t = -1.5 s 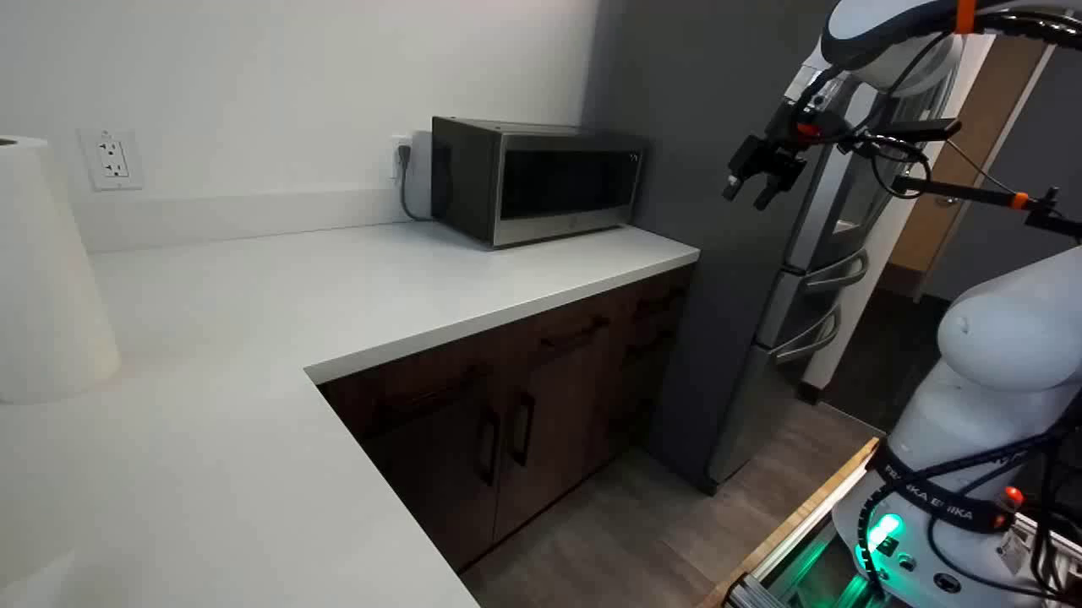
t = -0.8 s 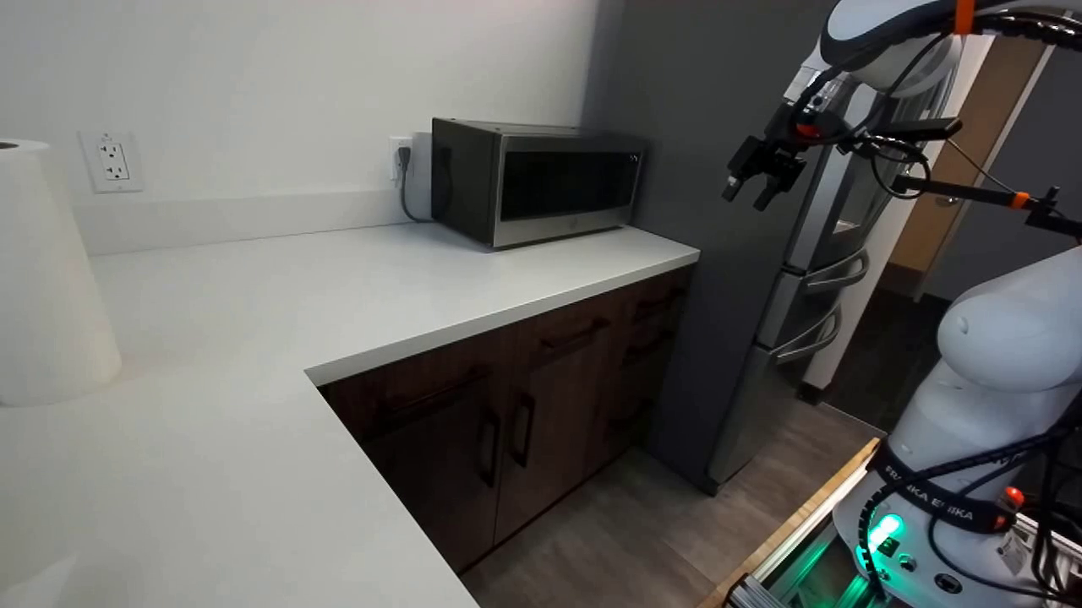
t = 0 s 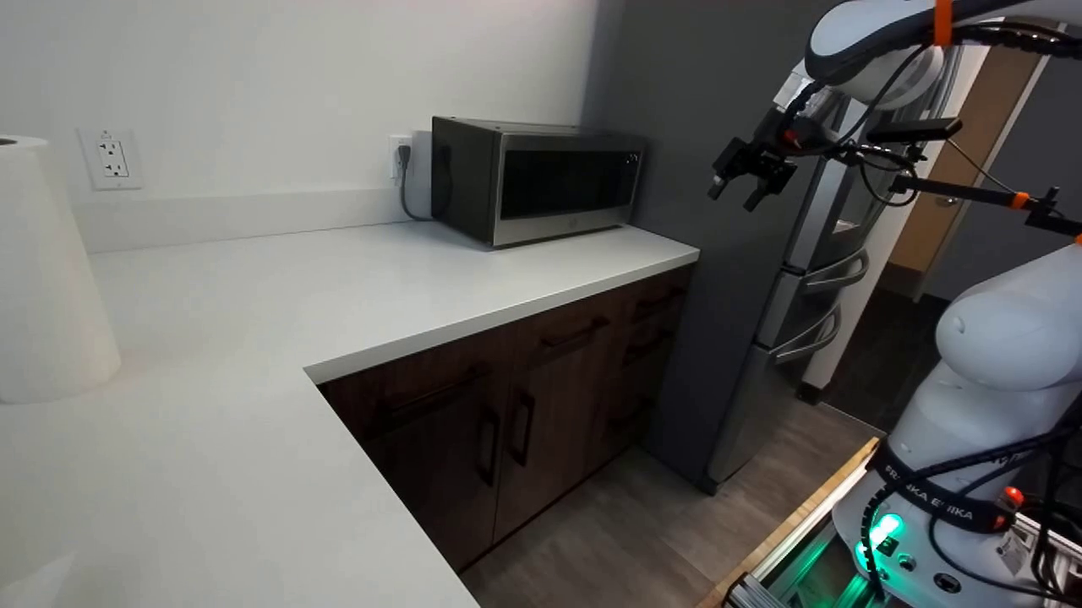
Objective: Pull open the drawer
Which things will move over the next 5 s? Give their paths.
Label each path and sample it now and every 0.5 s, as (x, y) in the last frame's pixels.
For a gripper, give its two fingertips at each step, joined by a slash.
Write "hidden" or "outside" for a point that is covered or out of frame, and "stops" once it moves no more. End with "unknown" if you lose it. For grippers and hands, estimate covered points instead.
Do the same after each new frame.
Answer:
gripper: (746, 209)/(713, 199) (691, 261)/(655, 247) (669, 283)/(634, 266) (666, 284)/(632, 266) (641, 309)/(610, 286) (636, 330)/(609, 306) (625, 339)/(601, 314) (613, 350)/(590, 325) (606, 360)/(584, 334) (610, 364)/(587, 338) (627, 376)/(601, 350)

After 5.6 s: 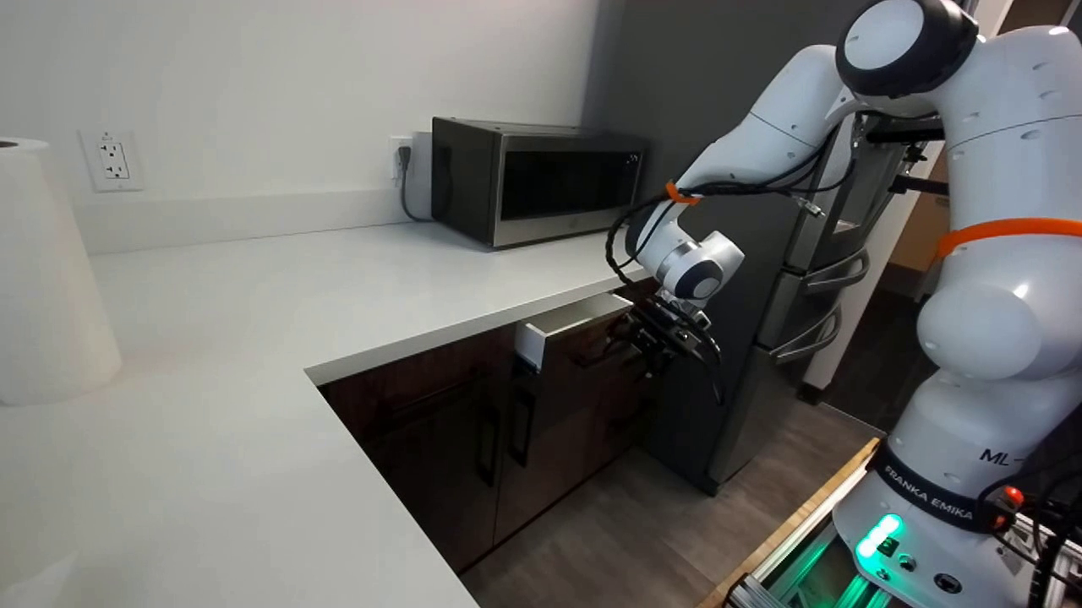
gripper: (636, 379)/(606, 353) (651, 385)/(611, 369) (655, 363)/(616, 362) (655, 365)/(616, 365) (661, 317)/(628, 329) (635, 295)/(614, 305) (612, 297)/(610, 298) (609, 301)/(608, 301) (603, 304)/(602, 304) (602, 315)/(602, 316) (617, 328)/(617, 329)

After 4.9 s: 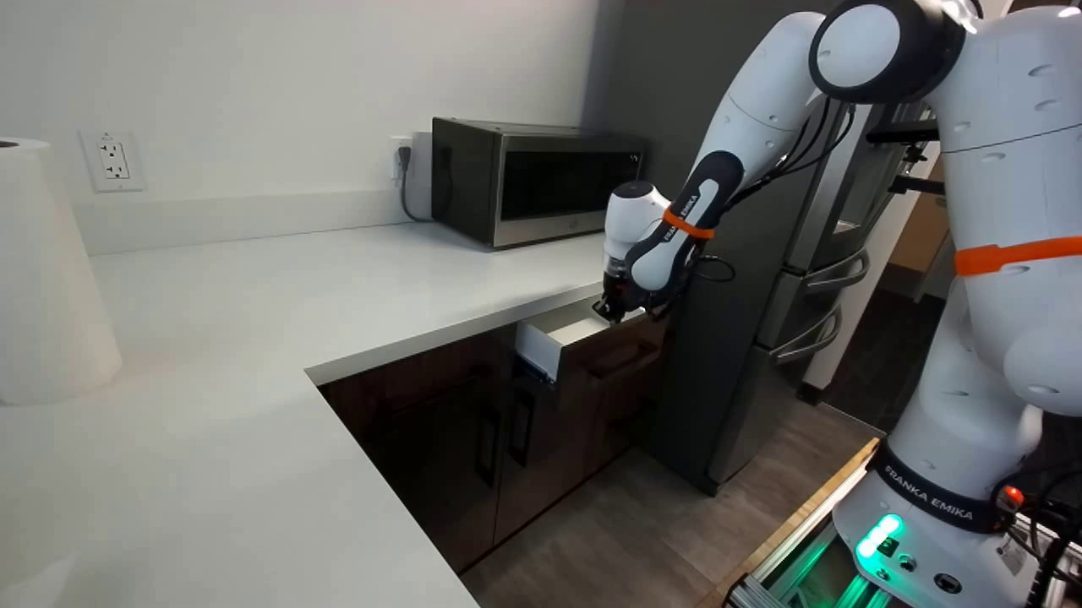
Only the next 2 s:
dark wooden drawer with white interior: (592, 346) (604, 354) (614, 361) stops
gripper: (615, 325)/(614, 326) (630, 347)/(629, 347) (643, 360)/(643, 361) (645, 354)/(642, 356) (626, 294)/(602, 303)

